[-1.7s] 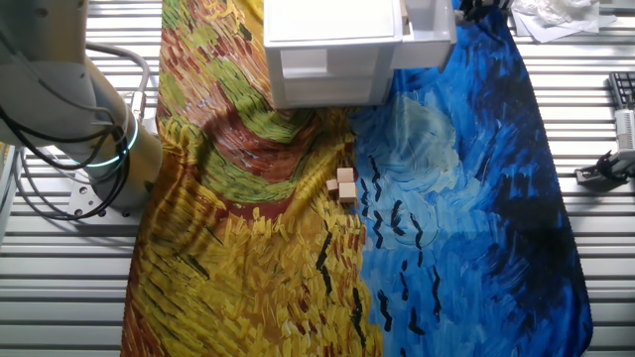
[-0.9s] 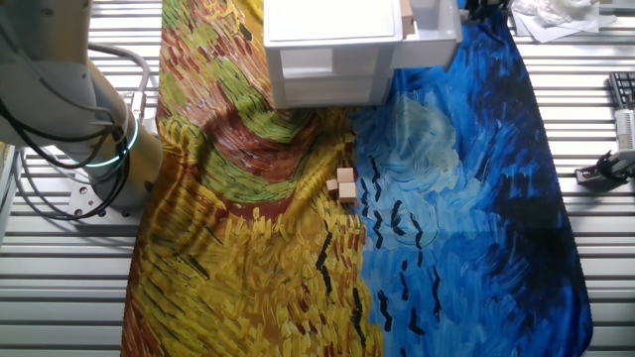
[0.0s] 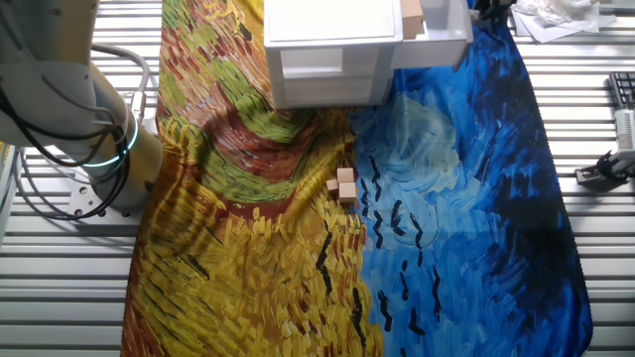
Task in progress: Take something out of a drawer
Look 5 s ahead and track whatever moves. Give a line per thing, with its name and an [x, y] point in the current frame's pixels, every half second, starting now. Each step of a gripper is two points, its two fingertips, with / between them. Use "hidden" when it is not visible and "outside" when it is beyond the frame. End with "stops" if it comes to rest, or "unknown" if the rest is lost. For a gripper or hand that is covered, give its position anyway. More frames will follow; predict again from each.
white plastic drawer: [425, 28] [430, 28] [435, 29] [438, 29] stops
large wooden block: [406, 16] [410, 16] [415, 17] stops
gripper: [476, 15]/[478, 24] [483, 15]/[485, 24] [487, 15]/[490, 24] [489, 15]/[492, 23] [489, 15]/[492, 24] [489, 15]/[492, 24] [489, 15]/[492, 24] [488, 13]/[493, 26] [492, 6]/[498, 21] outside/[503, 13] outside/[500, 2]

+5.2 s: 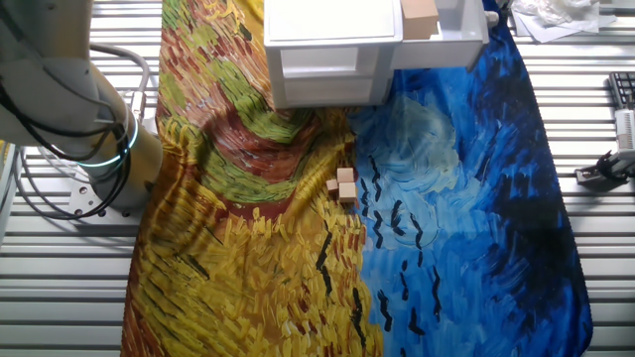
gripper: outside outside outside/[461, 3] outside/[461, 2] outside/[460, 3] outside/[462, 2] outside outside/[445, 1] outside/[438, 15] outside/[433, 17] outside/[431, 18]

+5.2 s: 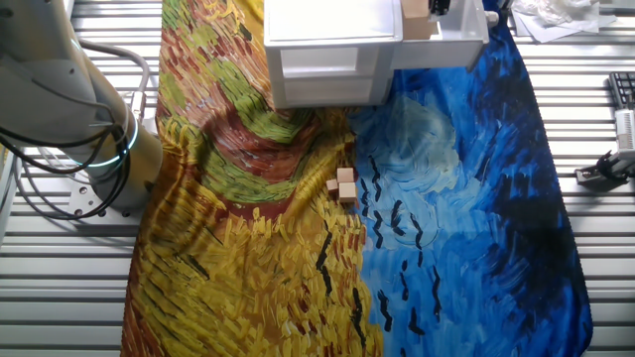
large wooden block: [419, 17] [419, 17] [419, 17] [419, 17] [419, 17] [419, 17] [420, 16] [426, 12] [431, 9] [439, 3] [443, 2]
gripper: outside/[430, 19] outside/[426, 22] outside/[423, 24] outside/[422, 26] outside/[422, 25] outside/[420, 23] outside/[422, 21] outside/[431, 16] outside/[439, 11] outside/[447, 4] outside

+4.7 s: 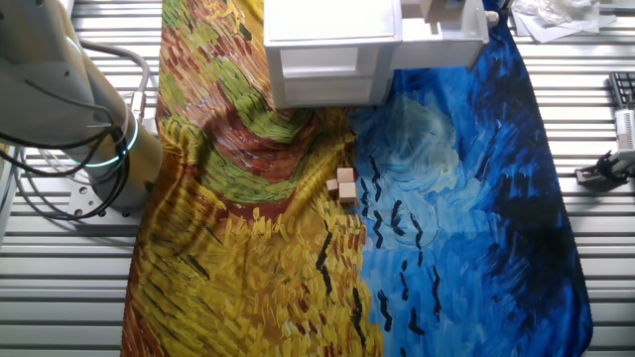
large wooden block: [440, 2] [445, 3] [436, 36] [424, 77] [417, 101] [404, 121] [403, 130] [401, 133] stops
gripper: outside/[449, 1] outside/[455, 5] [444, 11]/[451, 40] [427, 54]/[436, 83] [418, 85]/[425, 113] [409, 103]/[414, 130] [405, 112]/[410, 138] stops

